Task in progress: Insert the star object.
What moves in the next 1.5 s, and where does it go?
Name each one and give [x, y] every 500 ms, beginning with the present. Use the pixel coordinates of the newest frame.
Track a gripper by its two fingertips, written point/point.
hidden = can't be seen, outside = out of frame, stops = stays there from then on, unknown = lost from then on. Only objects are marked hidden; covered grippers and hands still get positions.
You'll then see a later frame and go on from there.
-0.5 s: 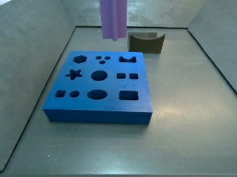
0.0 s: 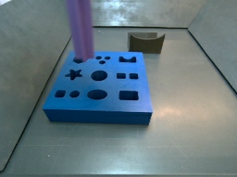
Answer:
purple star peg: [80, 27] [66, 41] [67, 48] [70, 52]
robot gripper: [72, 7]/[90, 8] [56, 24]/[76, 25] [57, 33]/[75, 34] [62, 37]/[78, 40]

